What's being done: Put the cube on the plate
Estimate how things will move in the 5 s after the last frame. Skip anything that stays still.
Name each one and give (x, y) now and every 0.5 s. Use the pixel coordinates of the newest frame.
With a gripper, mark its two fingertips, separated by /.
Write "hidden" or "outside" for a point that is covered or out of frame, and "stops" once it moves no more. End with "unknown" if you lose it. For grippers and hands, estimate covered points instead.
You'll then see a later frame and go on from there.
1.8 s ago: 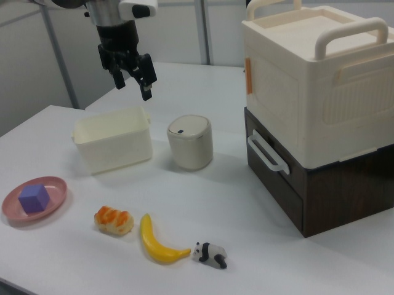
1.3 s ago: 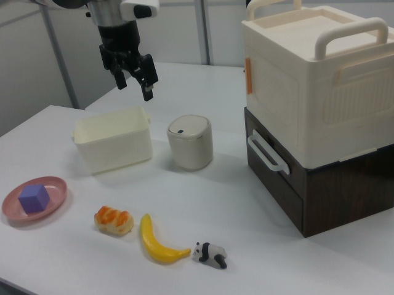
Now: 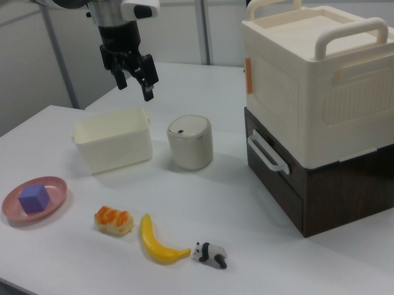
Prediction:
gripper: (149, 98)/(125, 88) (150, 99)/(126, 88) (150, 99)/(126, 88) (151, 99)/(126, 89) (151, 99)/(126, 89) (151, 99)/(126, 89) (151, 99)/(127, 88) (152, 99)/(128, 89) (152, 99)/(128, 89) (152, 100)/(128, 90) (156, 102)/(133, 92)

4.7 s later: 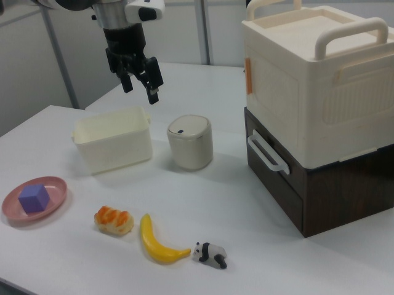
gripper: (154, 101)/(131, 91) (158, 101)/(136, 91) (159, 105)/(134, 95) (154, 104)/(129, 95) (131, 104)/(106, 99) (98, 124)/(71, 124) (70, 143)/(45, 145) (51, 161)/(28, 164) (28, 168)/(6, 170) (29, 170)/(6, 170) (32, 184)/(9, 185)

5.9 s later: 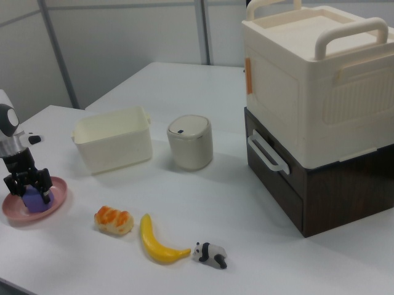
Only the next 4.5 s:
purple cube: (37, 198) (36, 188) (35, 183) (34, 178) (27, 199) stops
gripper: (47, 201)/(28, 204) (44, 198)/(30, 200) (41, 175)/(27, 177) (42, 182)/(27, 184) (44, 181)/(20, 184) (57, 151)/(35, 149) (97, 119)/(75, 114) (150, 114)/(126, 106) (158, 115)/(133, 107) (166, 113)/(141, 104)

